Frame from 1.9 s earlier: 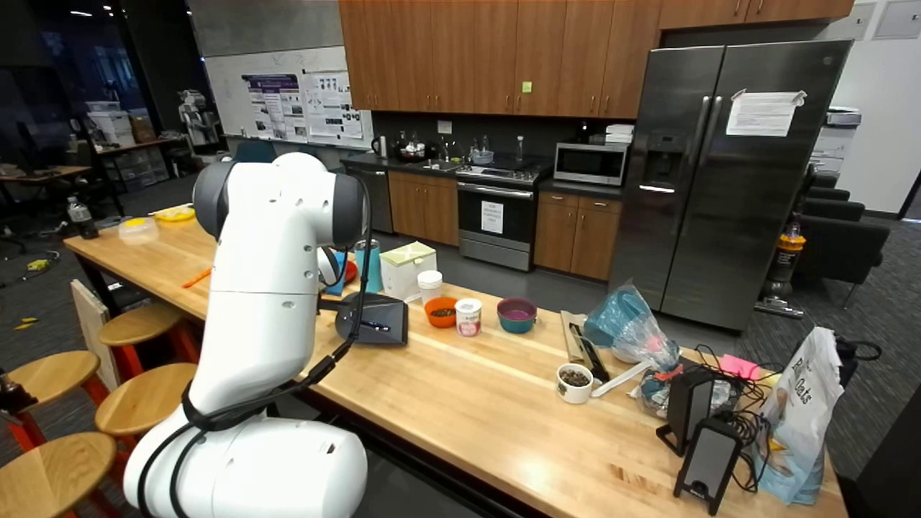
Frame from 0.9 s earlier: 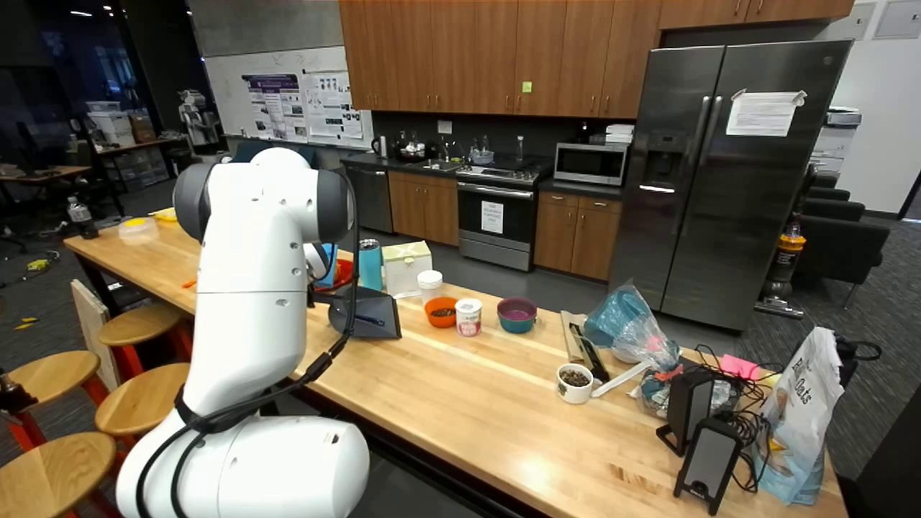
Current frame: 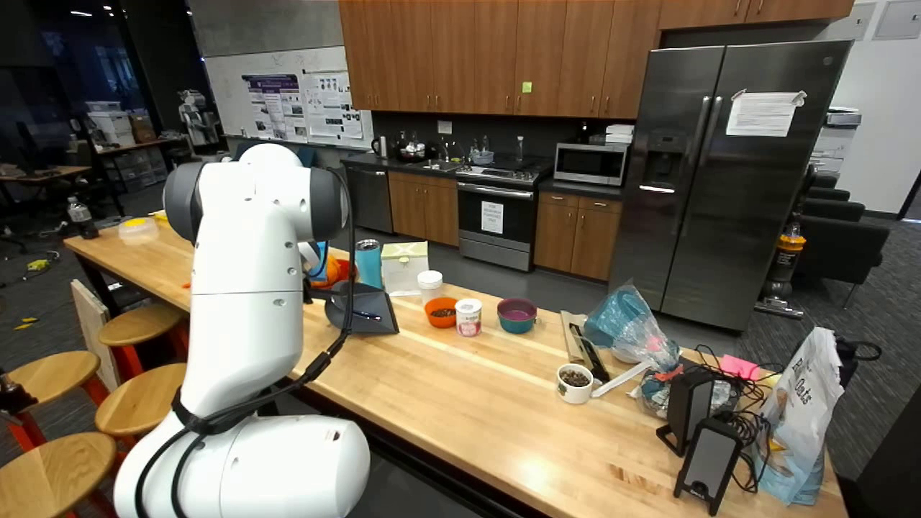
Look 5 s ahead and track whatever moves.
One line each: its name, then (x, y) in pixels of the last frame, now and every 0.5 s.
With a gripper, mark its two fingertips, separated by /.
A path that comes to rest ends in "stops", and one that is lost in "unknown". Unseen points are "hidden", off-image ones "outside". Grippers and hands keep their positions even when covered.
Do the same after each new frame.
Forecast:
gripper: (313, 292)/(312, 302) (309, 290)/(308, 302) (308, 280)/(305, 303) (311, 274)/(309, 299) (307, 267)/(305, 291) (302, 275)/(298, 298) (300, 285)/(295, 307) (300, 289)/(295, 311) (300, 295)/(296, 314) (299, 301)/(297, 307) (300, 300)/(299, 305)

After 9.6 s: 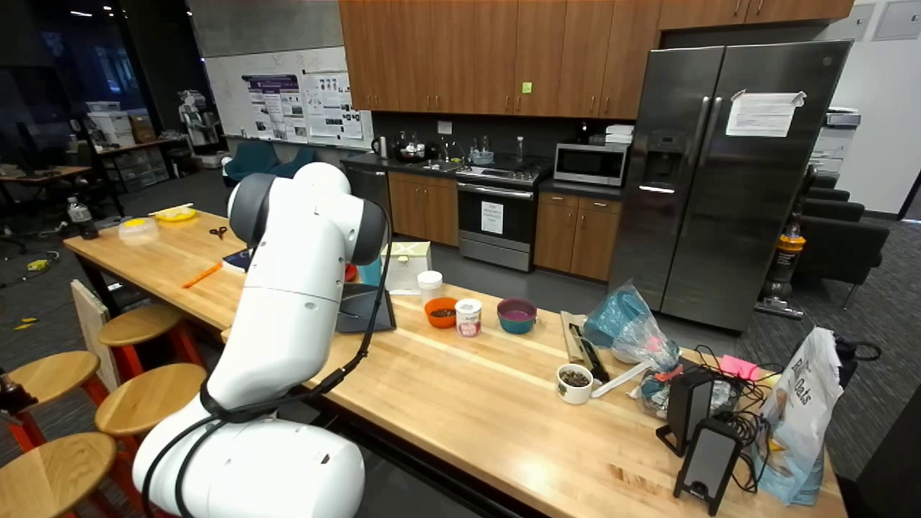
dark gray dustpan: (355, 308) (352, 303) (351, 299) (346, 296) (340, 296) (340, 295) (341, 294) (344, 293) (360, 292) (377, 291) (379, 307)
purple and white marker: (350, 314) (344, 309) (339, 305) (335, 302) (330, 304) (331, 303) (333, 302) (337, 301) (353, 301) (369, 302) (378, 318)
black and orange pen: (350, 312) (344, 308) (339, 303) (335, 301) (330, 302) (331, 301) (333, 300) (337, 299) (353, 300) (369, 301) (378, 316)
dark blue pen: (354, 296) (349, 293) (345, 290) (341, 289) (334, 291) (334, 291) (335, 291) (338, 291) (353, 291) (367, 291) (375, 305)
gripper: (303, 296)/(302, 304) (300, 293)/(299, 300) (297, 292)/(296, 300) (293, 292)/(292, 299) (284, 293)/(283, 300) (277, 298)/(275, 306) (284, 296)/(281, 303) (289, 290)/(286, 297) (300, 286)/(297, 293) (322, 282)/(318, 290) (339, 278)/(335, 286)

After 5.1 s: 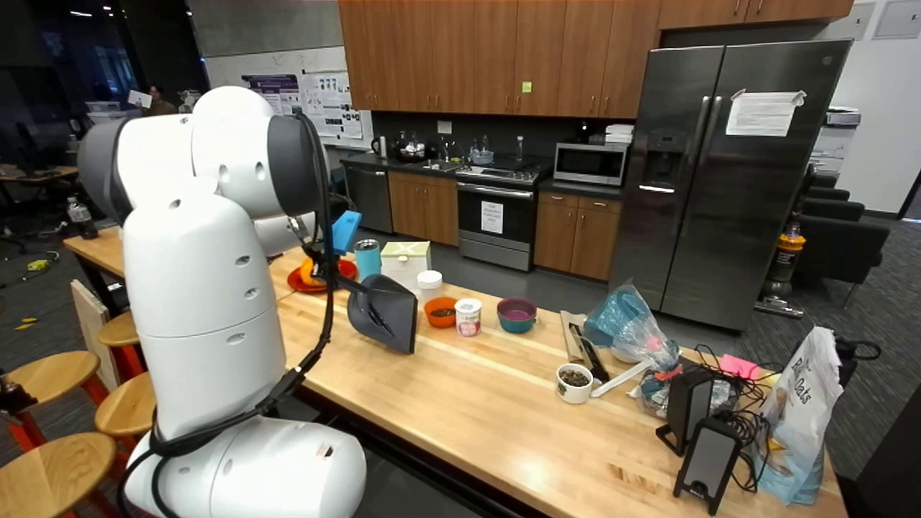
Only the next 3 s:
dark gray dustpan: (378, 309) (384, 308) (383, 308) (371, 309) (365, 312) (363, 317) (361, 321)
purple and white marker: (378, 321) (418, 349) (432, 357) (431, 359) (427, 362) (423, 365) (419, 368)
black and orange pen: (378, 318) (422, 346) (430, 353) stops
dark blue pen: (376, 308) (441, 348) stops
gripper: (340, 276)/(336, 285) (345, 275)/(341, 284) (341, 277)/(338, 286) (323, 286)/(322, 295) (307, 293)/(308, 302) (310, 303)/(312, 318) (302, 290)/(308, 312)

